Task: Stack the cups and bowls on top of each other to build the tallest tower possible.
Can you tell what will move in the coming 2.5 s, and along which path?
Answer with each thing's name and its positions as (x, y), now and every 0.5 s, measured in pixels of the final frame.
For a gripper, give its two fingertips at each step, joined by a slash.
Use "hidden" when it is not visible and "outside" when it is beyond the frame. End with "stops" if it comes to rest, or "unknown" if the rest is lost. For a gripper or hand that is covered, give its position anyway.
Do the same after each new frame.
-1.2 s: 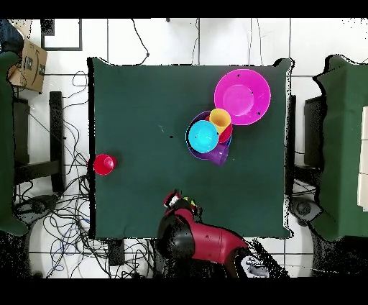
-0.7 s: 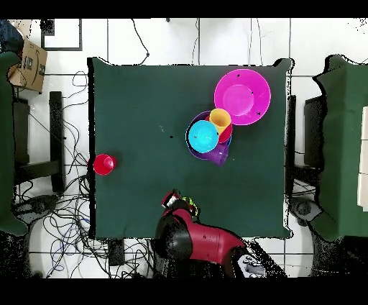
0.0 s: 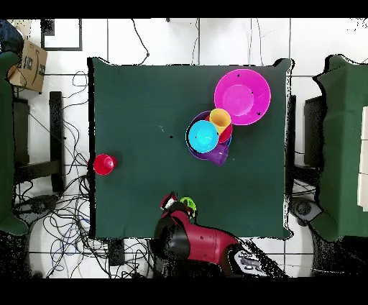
green plastic cup: (186, 207) (186, 207) (186, 207) (189, 210) (192, 214) (193, 215)
gripper: (176, 193)/(185, 199) (173, 195)/(182, 200) (176, 200)/(185, 206) (178, 206)/(185, 210) (184, 209)/(184, 209) (185, 209)/(185, 209)

